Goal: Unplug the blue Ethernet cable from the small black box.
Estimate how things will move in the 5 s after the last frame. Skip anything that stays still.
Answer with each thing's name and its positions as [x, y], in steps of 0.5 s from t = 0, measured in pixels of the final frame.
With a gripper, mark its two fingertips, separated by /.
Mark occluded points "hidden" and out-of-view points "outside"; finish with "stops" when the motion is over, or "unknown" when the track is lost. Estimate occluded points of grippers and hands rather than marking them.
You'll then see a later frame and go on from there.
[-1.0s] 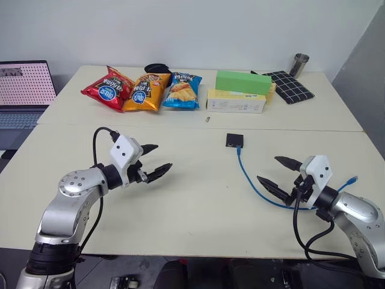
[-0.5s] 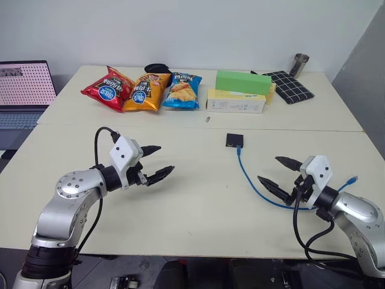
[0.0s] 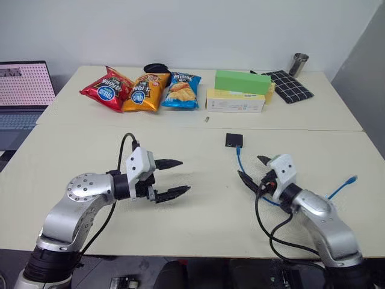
small black box: [235, 140] [233, 140] [212, 154] [191, 168] [197, 166] [207, 163] [196, 168] [192, 171] [194, 172] [194, 174] [195, 176]
blue Ethernet cable: [289, 204] [288, 203] [284, 197] [280, 191] [287, 184] [296, 178] [287, 179] [282, 179] [284, 179] [285, 182] [285, 184]
left gripper: [183, 163]/[191, 187] [183, 164]/[189, 190] [182, 163]/[189, 183] [181, 161]/[188, 176] [178, 167]/[183, 179] [173, 175]/[175, 184] [187, 171]/[190, 184] [195, 169]/[196, 178] [196, 173]/[197, 178] [197, 175]/[197, 180] [197, 177]/[197, 182]
right gripper: [257, 156]/[238, 170] [239, 150]/[232, 151] [224, 157]/[220, 160] [209, 163]/[208, 169] [215, 160]/[214, 165] [225, 158]/[224, 162] [216, 162]/[215, 166] [212, 165]/[212, 169] [213, 164]/[213, 169] [211, 166]/[210, 174] [210, 168]/[207, 179]

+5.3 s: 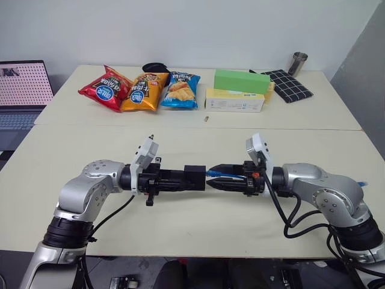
small black box: [195, 178] [195, 180] [196, 181] [197, 182] [198, 182] [198, 182] [197, 183] [197, 184] [192, 168] [177, 142] [159, 136]
blue Ethernet cable: [286, 185] [286, 186] [286, 187] [286, 187] [287, 188] [288, 189] [291, 189] [294, 189] [302, 182] [308, 177] [307, 176]
left gripper: [197, 179]/[197, 183] [197, 181]/[196, 186] [197, 182]/[196, 188] [198, 183]/[197, 189] [198, 183]/[197, 189] [198, 183]/[197, 189] [198, 184]/[197, 190] [197, 185]/[196, 191] [193, 169]/[194, 174] [177, 142]/[180, 147] [154, 137]/[165, 143]
right gripper: [209, 169]/[206, 182] [208, 172]/[208, 178] [209, 174]/[208, 180] [210, 174]/[208, 183] [210, 174]/[208, 186] [213, 176]/[211, 186] [218, 178]/[216, 186] [222, 181]/[222, 186] [240, 158]/[239, 161] [247, 135]/[241, 146] [232, 136]/[221, 156]

